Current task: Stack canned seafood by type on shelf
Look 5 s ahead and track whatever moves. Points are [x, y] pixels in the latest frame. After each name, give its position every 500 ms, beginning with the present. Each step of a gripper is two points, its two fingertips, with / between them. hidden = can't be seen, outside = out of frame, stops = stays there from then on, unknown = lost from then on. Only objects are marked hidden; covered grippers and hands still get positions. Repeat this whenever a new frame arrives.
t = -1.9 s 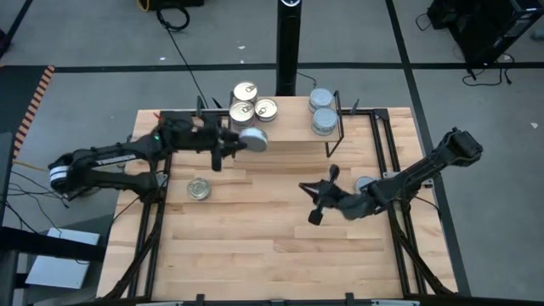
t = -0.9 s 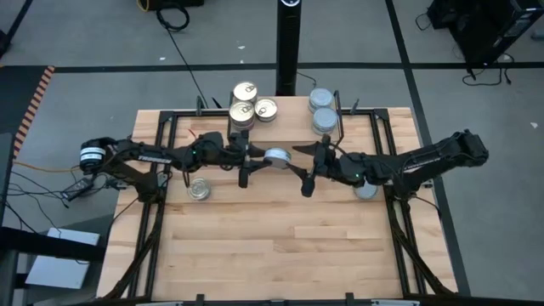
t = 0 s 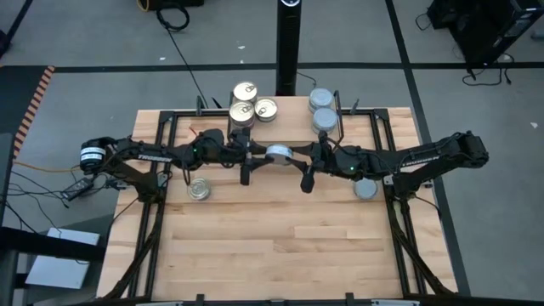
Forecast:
light blue can: [279, 155] [286, 138] [288, 125] [289, 122] [291, 124] [300, 131] [311, 137] [315, 149] [325, 181] hidden hidden
robot's left gripper: [272, 152]/[273, 160] [270, 142]/[272, 155] [270, 147]/[273, 161] [270, 147]/[272, 161] [269, 153]/[270, 160] [269, 156]/[269, 160] [268, 157]/[269, 161] [268, 157]/[268, 161] [268, 161]/[268, 165] [267, 164]/[267, 168] [267, 167]/[268, 172]
robot's right gripper: [286, 159]/[289, 151] [293, 140]/[297, 133] [306, 108]/[307, 107] [303, 117]/[305, 114] [291, 127]/[297, 121] [291, 126]/[299, 118] [296, 122]/[298, 119] [298, 130]/[303, 126] [302, 176]/[316, 166] [334, 193]/[343, 181] [332, 188]/[338, 181]

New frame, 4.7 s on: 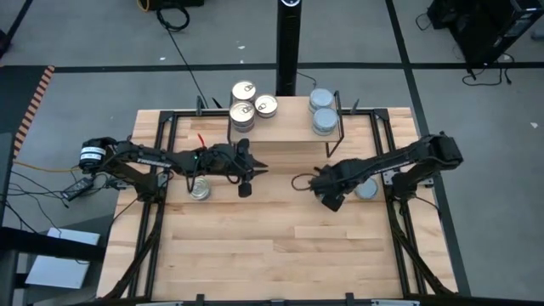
light blue can: hidden hidden [318, 193] [310, 193] [303, 190] [303, 191] [303, 191] [300, 191] [298, 192] [294, 194] [292, 195]
robot's left gripper: [267, 166]/[268, 171] [267, 168]/[268, 172] [267, 168]/[267, 173] [266, 169]/[266, 173] [266, 175]/[267, 180] [279, 186]/[279, 186] [290, 186]/[290, 187] [291, 188]/[291, 188] [289, 190]/[289, 190] [287, 192]/[287, 192] [280, 190]/[280, 190]
robot's right gripper: [338, 193]/[346, 182] [328, 188]/[333, 183] [324, 186]/[324, 185] [312, 185]/[312, 185] [307, 193]/[307, 193] [324, 188]/[324, 187] [318, 193]/[318, 193] [313, 194]/[313, 194] [311, 193]/[311, 193] [310, 195]/[310, 195] [306, 194]/[306, 194]

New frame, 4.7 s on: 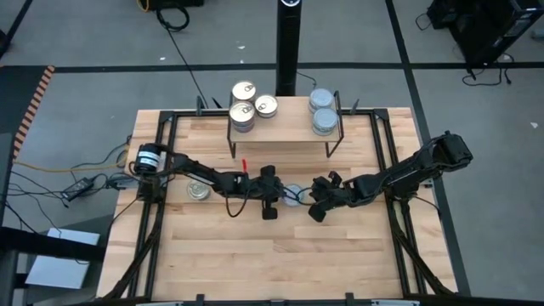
light blue can: [292, 195] [292, 195] [292, 196] [291, 196] [291, 197] [289, 201] [288, 205] [287, 208] [286, 205] [286, 201] [286, 194]
robot's left gripper: [286, 193]/[286, 194] [275, 188]/[275, 188] [276, 191]/[276, 191] [283, 189]/[283, 189] [290, 191]/[290, 191] [290, 198]/[290, 198] [280, 195]/[280, 195] stops
robot's right gripper: [310, 195]/[310, 195] [306, 196]/[306, 195] [300, 198]/[300, 198] [299, 200]/[299, 200] [298, 197]/[298, 197] [294, 191]/[294, 190] [298, 197]/[299, 197] [297, 219]/[297, 218] [291, 217]/[291, 217] [286, 212]/[286, 212] [281, 204]/[281, 203]

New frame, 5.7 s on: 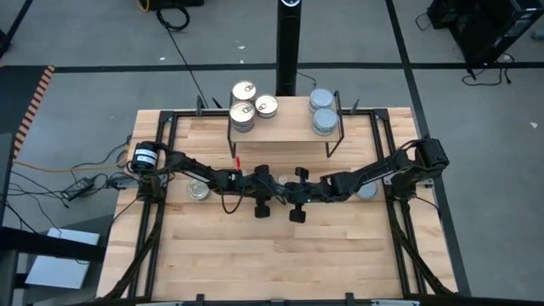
robot's left gripper: [278, 193]/[278, 193] [279, 193]/[279, 193] [272, 199]/[272, 199] [263, 196]/[263, 196] stops
robot's right gripper: [282, 195]/[282, 194] [281, 196]/[282, 194] [284, 192]/[288, 183] [284, 189]/[292, 177] [286, 191]/[294, 179] [288, 190]/[294, 181] [290, 194]/[296, 182] [292, 192]/[296, 185] stops

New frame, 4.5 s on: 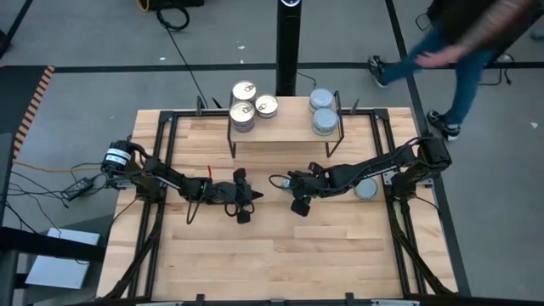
light blue can: [291, 183] [294, 183] [286, 176] [288, 132] [288, 119] [292, 117] hidden hidden hidden hidden hidden
robot's right gripper: [295, 194]/[298, 187] [296, 192]/[299, 184] [291, 184]/[294, 174] [292, 143]/[294, 134] [293, 126]/[293, 118] [296, 124]/[297, 114] [297, 130]/[298, 117] [293, 128]/[293, 127] [294, 122]/[294, 122] [288, 120]/[289, 116] [285, 148]/[285, 147]

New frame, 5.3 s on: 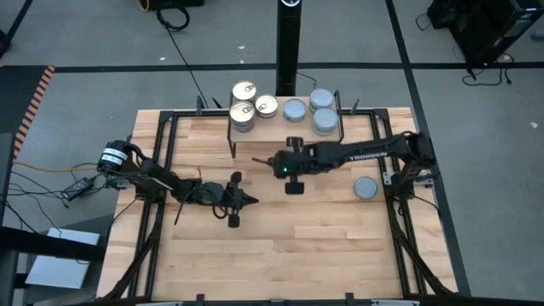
silver pull-tab can: hidden hidden [199, 189] hidden hidden hidden hidden hidden hidden [215, 200] [224, 207]
robot's left gripper: [258, 201]/[258, 201] [256, 202]/[256, 202] [230, 206]/[230, 206] [202, 199]/[203, 202] [202, 196]/[204, 199] [202, 195]/[203, 198] [202, 199]/[203, 203] [203, 198]/[205, 206] [205, 203]/[205, 205] [214, 204]/[214, 204] [220, 202]/[220, 202]
robot's right gripper: [285, 165]/[285, 165] [278, 187]/[278, 187] [285, 194]/[286, 194] stops

